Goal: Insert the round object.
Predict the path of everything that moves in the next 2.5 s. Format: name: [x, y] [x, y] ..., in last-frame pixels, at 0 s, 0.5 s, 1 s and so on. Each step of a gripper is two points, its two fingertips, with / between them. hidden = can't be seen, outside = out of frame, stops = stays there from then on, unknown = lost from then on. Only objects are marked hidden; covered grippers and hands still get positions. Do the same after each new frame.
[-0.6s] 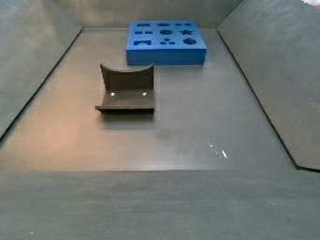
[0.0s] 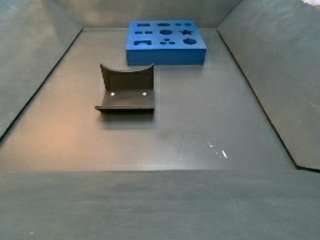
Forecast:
brown cylindrical peg: hidden [174, 2] [169, 10] [167, 15] [167, 21] [165, 30]
robot gripper: outside outside outside [159, 14]/[175, 14] [160, 19]/[176, 20] [157, 28]/[173, 29]

